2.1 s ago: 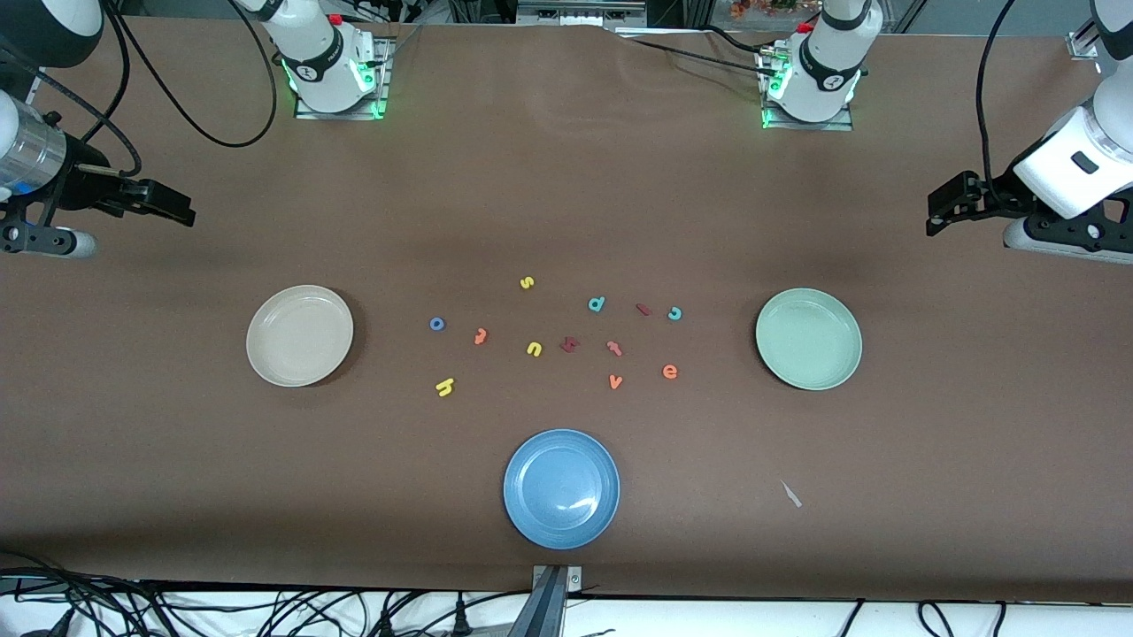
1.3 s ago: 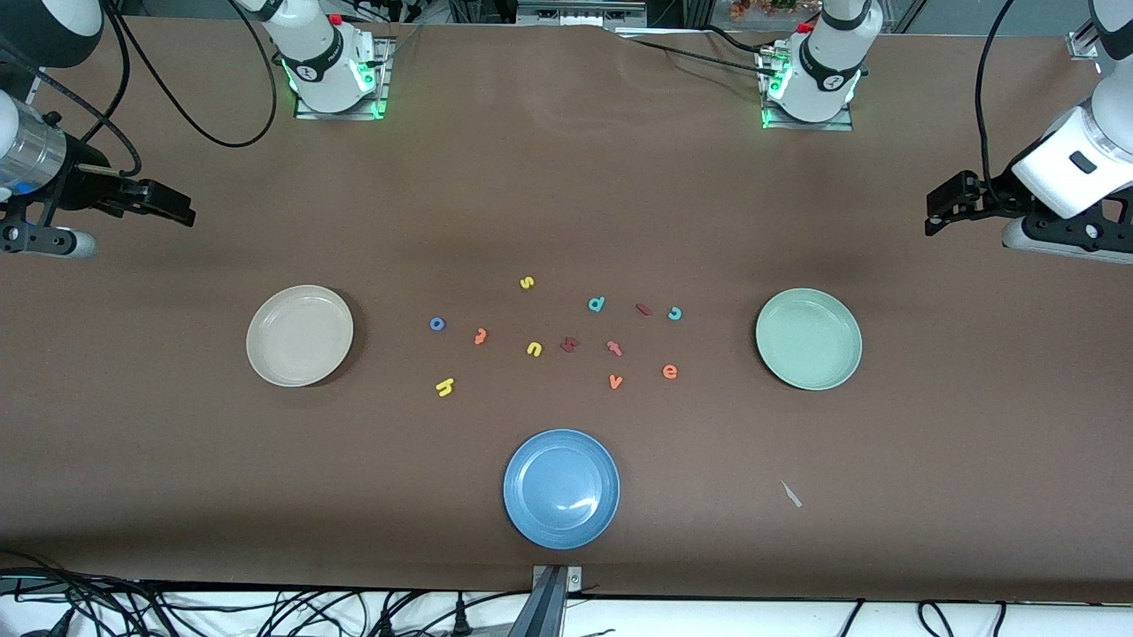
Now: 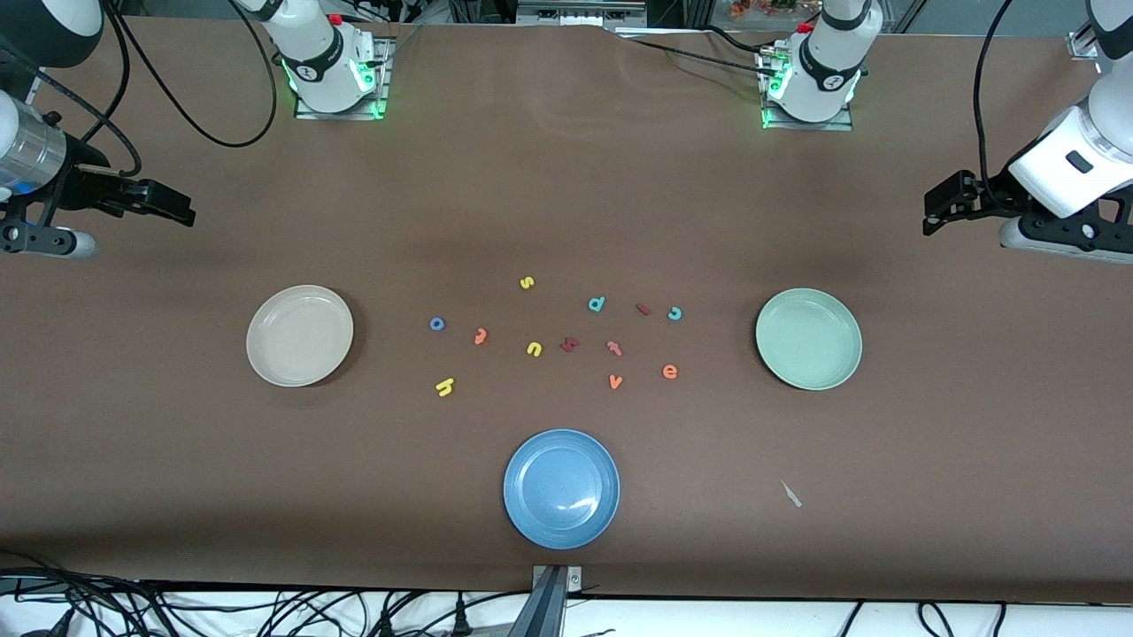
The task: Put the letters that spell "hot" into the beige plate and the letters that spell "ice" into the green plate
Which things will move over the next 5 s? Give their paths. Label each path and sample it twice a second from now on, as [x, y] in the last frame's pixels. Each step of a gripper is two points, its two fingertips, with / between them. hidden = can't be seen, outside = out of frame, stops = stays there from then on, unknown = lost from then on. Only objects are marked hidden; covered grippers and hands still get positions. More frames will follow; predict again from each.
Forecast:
robot's left gripper: [926, 229]/[997, 240] [926, 229]/[996, 240] [925, 229]/[996, 240] [925, 229]/[996, 240] [925, 229]/[996, 240] [925, 229]/[996, 240] [925, 229]/[996, 240] [925, 229]/[996, 240] [926, 229]/[996, 240] [913, 231]/[982, 242] [846, 251]/[910, 265]
robot's right gripper: [126, 211]/[189, 220] [126, 211]/[189, 220] [126, 211]/[189, 219] [126, 211]/[189, 219] [126, 211]/[189, 219] [126, 211]/[189, 219] [126, 211]/[189, 219] [126, 211]/[189, 219] [126, 211]/[189, 219] [133, 214]/[196, 219] [188, 233]/[246, 237]

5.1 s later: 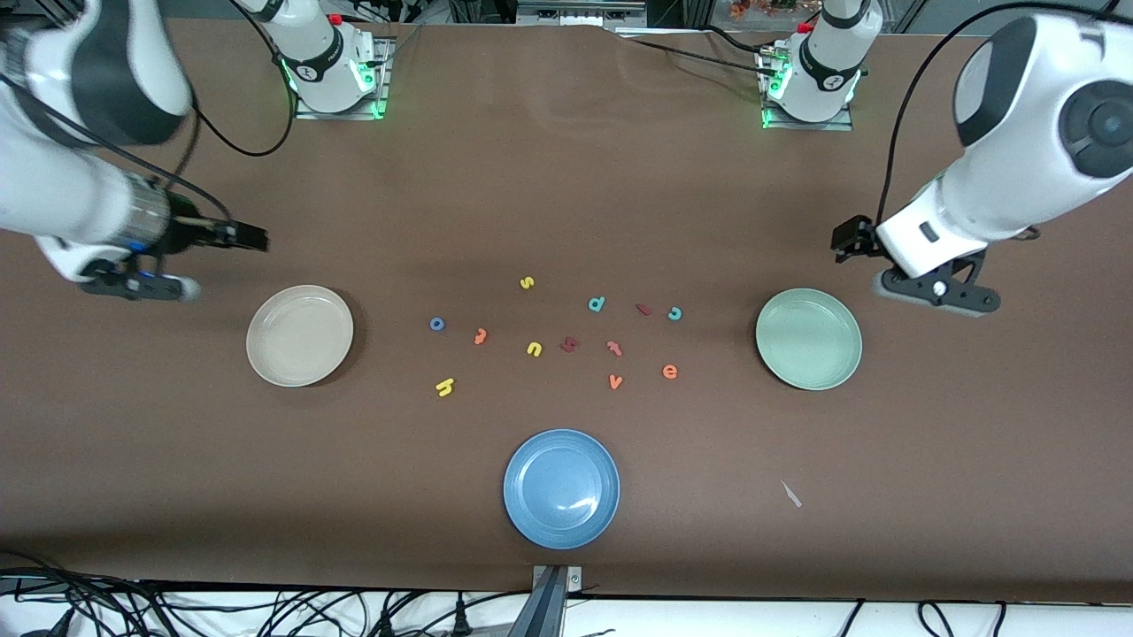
blue letter o: [437, 324] [437, 324] [437, 324] hidden hidden hidden hidden hidden hidden hidden [299, 326]
robot's left gripper: [838, 258]/[901, 272] [757, 301]/[812, 320] [684, 339]/[737, 350] [653, 371]/[702, 381] [652, 373]/[700, 384] [651, 373]/[700, 383] [650, 372]/[699, 383] [647, 369]/[692, 379] [654, 361]/[690, 369] [653, 358]/[685, 365] [655, 362]/[679, 367]
robot's right gripper: [210, 241]/[266, 246] [367, 285]/[414, 297] [405, 318]/[447, 331] [414, 319]/[452, 331] [425, 322]/[446, 329] [430, 324]/[442, 328] [397, 324]/[410, 328] [319, 318]/[333, 320] [282, 322]/[305, 321] [325, 324]/[362, 345] [408, 350]/[438, 383]

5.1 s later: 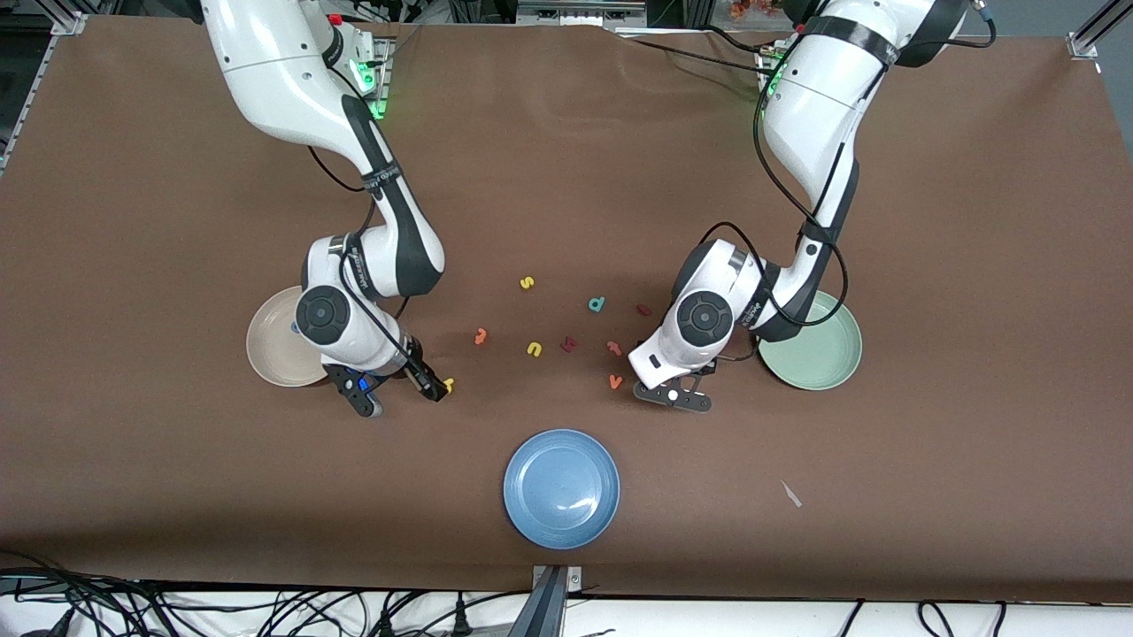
yellow letter h: [444, 386] hidden hidden hidden hidden hidden hidden hidden hidden hidden [324, 313]
robot's left gripper: [655, 363]/[679, 368] [659, 369]/[671, 372] [660, 373]/[673, 375] [702, 360]/[715, 363] [747, 342]/[760, 345] [786, 341]/[798, 345] [774, 334]/[806, 345] [719, 311]/[766, 324] [679, 305]/[724, 300] [649, 307]/[677, 292] [646, 321]/[668, 304]
robot's right gripper: [411, 353]/[439, 387] [426, 363]/[453, 397] [430, 371]/[453, 402] [436, 381]/[448, 397] [440, 385]/[447, 395] [436, 376]/[445, 384] [364, 347]/[377, 351] [306, 319]/[319, 320] [297, 319]/[325, 320] [362, 315]/[404, 332] [443, 320]/[484, 338]

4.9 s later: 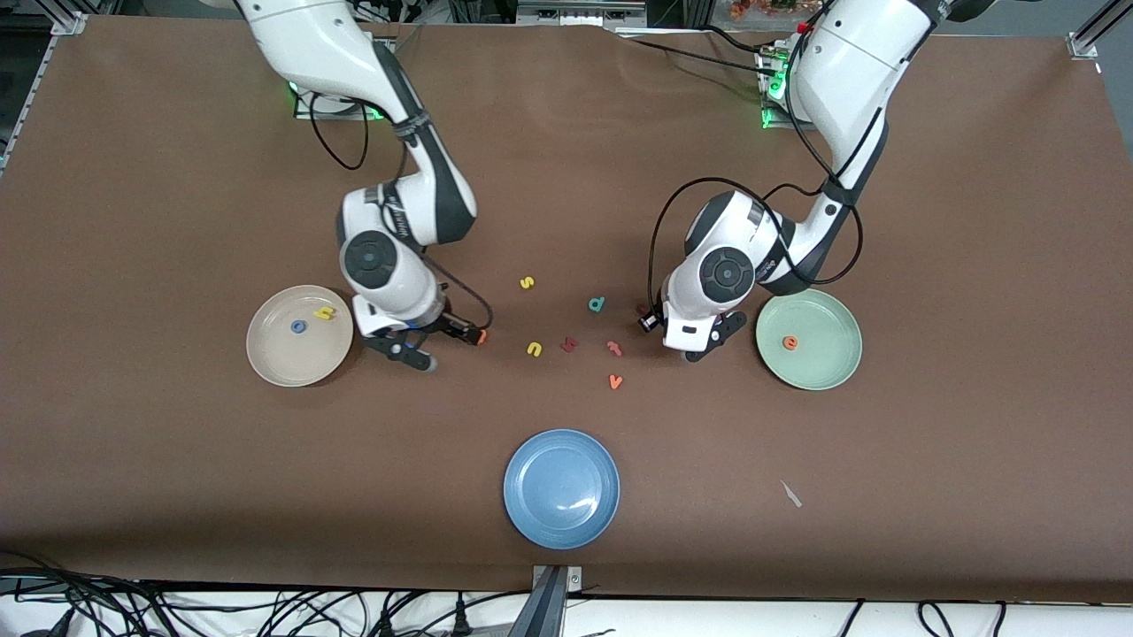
orange letter t: [480, 336] [480, 336] [480, 336] [480, 337] [480, 341] [456, 348] [362, 340] [310, 339] [294, 343] stops
robot's left gripper: [647, 318]/[669, 301] [655, 323]/[677, 306] [659, 319]/[679, 303] [665, 317]/[674, 310] [695, 314]/[705, 307] [769, 321]/[782, 318] [802, 314]/[814, 314] [802, 310]/[815, 311] [773, 304]/[815, 310] [703, 286]/[750, 280] [626, 290]/[667, 267]
robot's right gripper: [427, 320]/[468, 339] [455, 323]/[496, 341] [461, 327]/[494, 344] [474, 331]/[491, 340] [483, 336]/[490, 341] [461, 341]/[468, 344] [363, 333]/[372, 335] [296, 325]/[306, 326] [286, 324]/[329, 333] [296, 313]/[344, 326] [242, 304]/[290, 319]

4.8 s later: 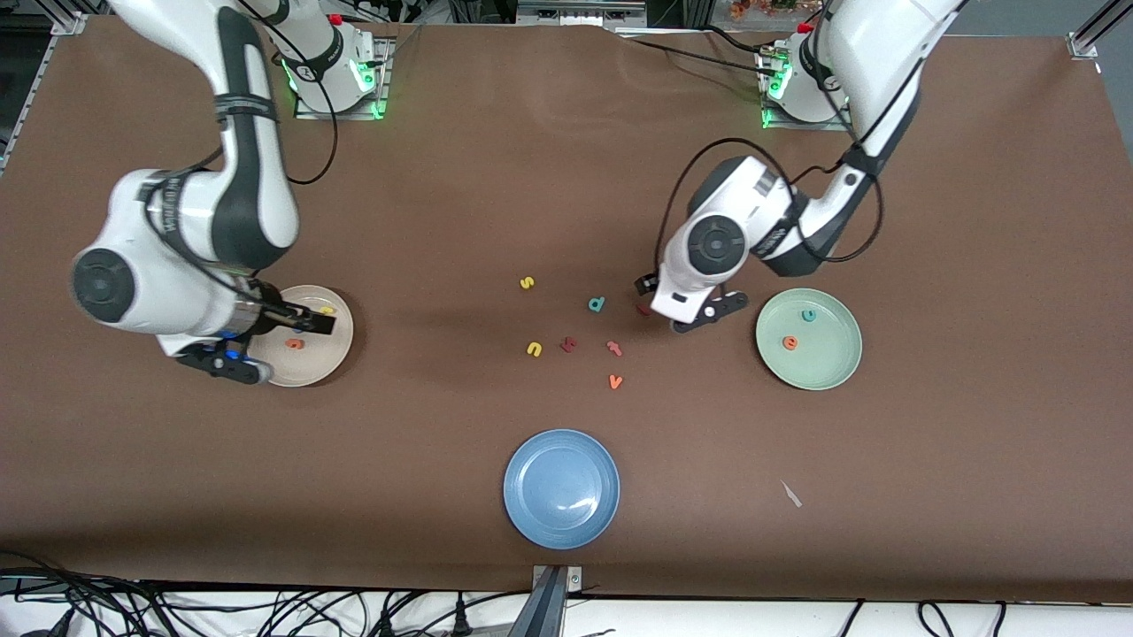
robot's left gripper: [653, 283]/[697, 265] [612, 304]/[644, 283] [624, 306]/[642, 293] [629, 310]/[646, 298] [633, 310]/[643, 302] [640, 314]/[643, 312] [661, 309]/[664, 307] [710, 309]/[714, 308] [777, 330]/[780, 330] [812, 336]/[815, 336] [812, 335]/[818, 336]
robot's right gripper: [283, 307]/[331, 321] [171, 279]/[224, 293] [96, 180]/[167, 191] [99, 182]/[163, 195] [113, 193]/[177, 205] [117, 190]/[180, 202] [118, 191]/[181, 203] [120, 194]/[183, 206] stops

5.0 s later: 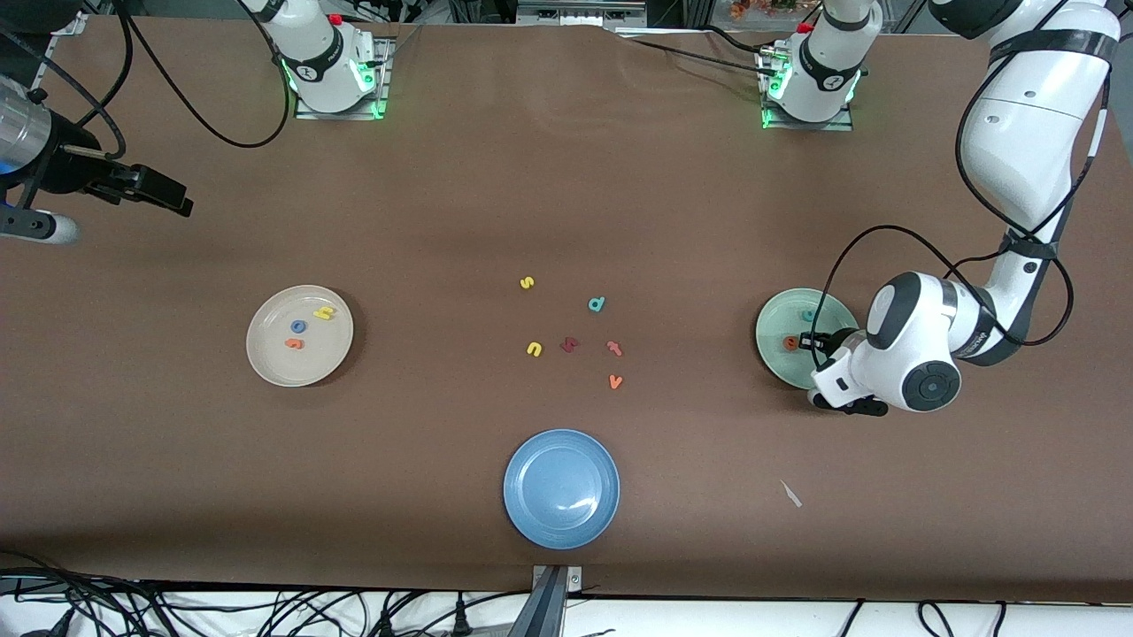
robot's left gripper: [812, 335]/[818, 336] [792, 332]/[830, 338] [802, 323]/[855, 335] [820, 313]/[881, 327] [845, 283]/[914, 298] [895, 265]/[966, 277] [893, 257]/[963, 270] [922, 225]/[994, 236] [948, 227]/[1023, 237] [952, 236]/[1028, 245] [946, 225]/[1019, 232]

